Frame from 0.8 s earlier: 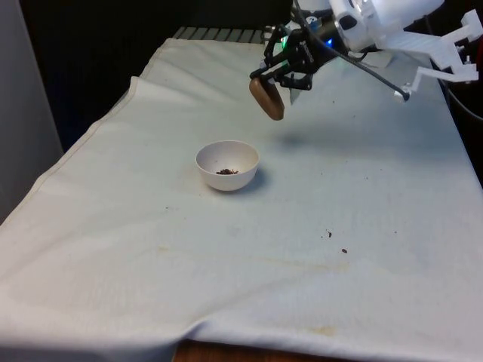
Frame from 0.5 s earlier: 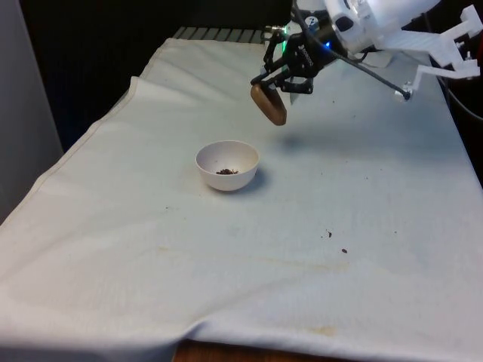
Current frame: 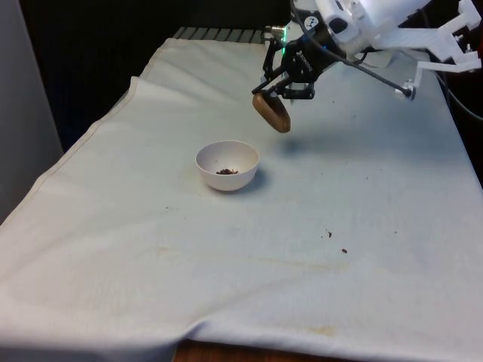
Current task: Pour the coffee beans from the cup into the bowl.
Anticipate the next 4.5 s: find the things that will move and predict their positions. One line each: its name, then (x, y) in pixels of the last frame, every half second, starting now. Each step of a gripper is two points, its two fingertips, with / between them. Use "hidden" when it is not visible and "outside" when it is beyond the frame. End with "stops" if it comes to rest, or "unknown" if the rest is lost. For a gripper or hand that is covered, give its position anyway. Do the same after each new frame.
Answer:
small wooden cup: (272, 112) (275, 121) (279, 127) (283, 134) (287, 141) (290, 147) (294, 149) (295, 153) (292, 156) (291, 157)
black robot gripper: (253, 92)/(264, 95) (255, 103)/(266, 105) (258, 111)/(269, 113) (260, 119)/(272, 121) (264, 127)/(275, 129) (267, 134)/(278, 136) (270, 139)/(281, 140) (271, 141)/(282, 143) (264, 134)/(294, 149) (260, 118)/(297, 139)

